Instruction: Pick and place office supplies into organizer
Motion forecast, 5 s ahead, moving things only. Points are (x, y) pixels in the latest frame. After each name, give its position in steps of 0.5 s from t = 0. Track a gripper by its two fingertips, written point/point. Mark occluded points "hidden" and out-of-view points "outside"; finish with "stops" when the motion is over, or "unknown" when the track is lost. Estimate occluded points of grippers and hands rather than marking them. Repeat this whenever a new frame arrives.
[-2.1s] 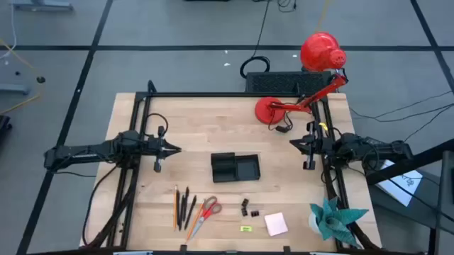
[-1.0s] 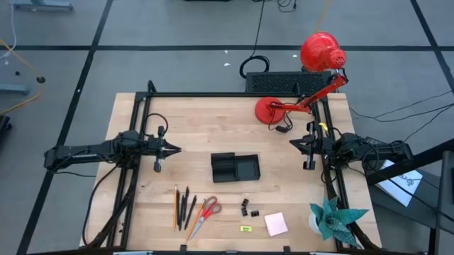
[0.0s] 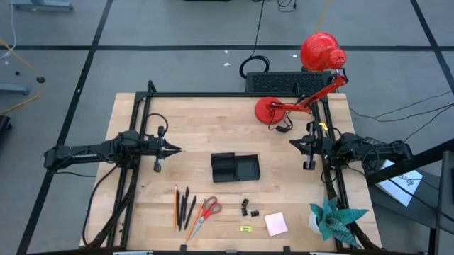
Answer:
robot's left gripper: (182, 149)/(181, 151) (182, 149)/(181, 151) (182, 149)/(181, 151) (182, 149)/(181, 151) (181, 148)/(181, 149) (178, 152)/(177, 153) (193, 168)/(193, 170) (210, 196)/(210, 200) (214, 192)/(216, 200) (215, 200)/(219, 208) (213, 199)/(216, 210)
robot's right gripper: (290, 142)/(290, 142) (290, 142)/(290, 142) (290, 142)/(290, 142) (291, 141)/(291, 141) (293, 139)/(293, 139) (294, 139)/(294, 139) (297, 137)/(297, 137) (297, 137)/(297, 136) (299, 133)/(299, 133) (297, 128)/(297, 128) (297, 130)/(297, 129)

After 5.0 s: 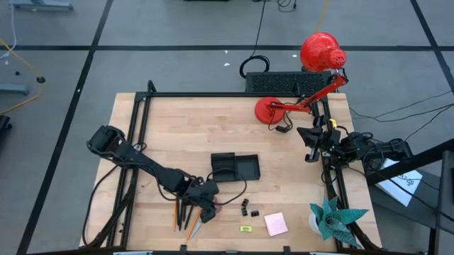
red-handled scissors: (206, 215) (208, 216) (212, 218) (215, 220) (215, 220) (215, 219) (216, 217) (217, 213) (218, 201) (219, 153) (219, 147)
robot's left gripper: (213, 199)/(216, 210) (213, 203)/(215, 212) (212, 202)/(215, 211) (220, 198)/(221, 208) (223, 199)/(222, 210) (224, 196)/(222, 206) (222, 197)/(221, 204) (222, 202)/(221, 204) (228, 185)/(228, 187) (216, 138)/(217, 139) (221, 134)/(221, 135)

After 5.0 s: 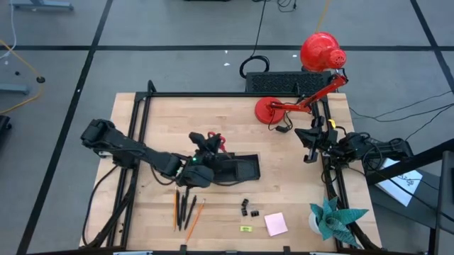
red-handled scissors: (219, 147) (220, 151) (221, 153) (223, 154) (223, 155) (222, 157) hidden hidden (216, 160) stops
robot's left gripper: (221, 134)/(221, 135) (222, 138)/(222, 139) (227, 146)/(227, 147) (228, 148)/(229, 150) (226, 149)/(227, 153) (218, 149)/(222, 154) (217, 147)/(218, 147) (206, 166)/(206, 167) (197, 189)/(197, 189) (193, 191)/(193, 191) (200, 204)/(200, 204)

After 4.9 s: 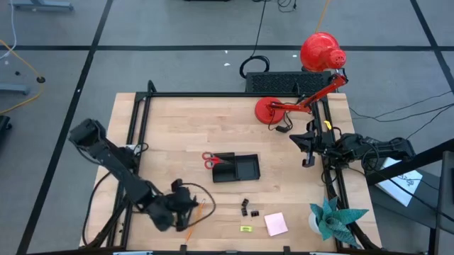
orange pencil: (195, 221) (195, 221) (195, 221) (195, 221) (195, 221) (195, 221) hidden hidden hidden (248, 184) (249, 182)
orange pencil: hidden (175, 208) (175, 208) (175, 208) (175, 208) (175, 208) (167, 206) (154, 200) (146, 196) stops
black pen: hidden hidden (178, 208) (178, 208) (178, 208) hidden (173, 202) stops
black pen: hidden hidden (182, 212) (182, 212) (182, 212) (182, 212) hidden (168, 203) stops
black pen: (190, 212) hidden (190, 212) (190, 212) (190, 212) (190, 212) hidden hidden hidden (184, 203) (184, 203)
robot's left gripper: (199, 204)/(199, 204) (200, 203)/(202, 209) (202, 200)/(206, 207) (201, 202)/(205, 209) (200, 204)/(203, 213) (199, 204)/(202, 213) (203, 210)/(204, 212) (217, 214)/(217, 216) (245, 204)/(245, 204) (254, 178)/(254, 178) (256, 193)/(256, 194)

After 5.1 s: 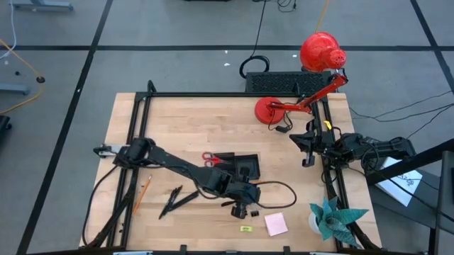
black pen: (184, 200) (184, 200) hidden hidden (184, 200) (184, 200) hidden (192, 196) (203, 191) (216, 181) (221, 172)
robot's left gripper: (256, 192)/(256, 194) (244, 184)/(243, 191) (202, 177)/(203, 180) (192, 183)/(194, 194) (187, 190)/(190, 200) (188, 189)/(190, 197) (188, 190)/(190, 196) (198, 191)/(198, 193) (210, 187)/(210, 189) (228, 176)/(228, 177) (243, 157)/(243, 159)

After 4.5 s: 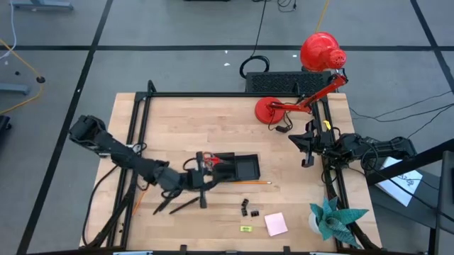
black pen: (216, 181) (221, 172) (226, 164) (231, 156) (231, 159) (229, 161) (226, 163) stops
robot's left gripper: (228, 176)/(228, 177) (243, 157)/(243, 159) (243, 153)/(243, 154) (236, 152)/(237, 154) (237, 154)/(238, 157) (237, 156)/(238, 159) (234, 151)/(235, 157) (201, 167)/(201, 168) (196, 196)/(197, 203) (195, 193)/(197, 206) (194, 197)/(195, 204)

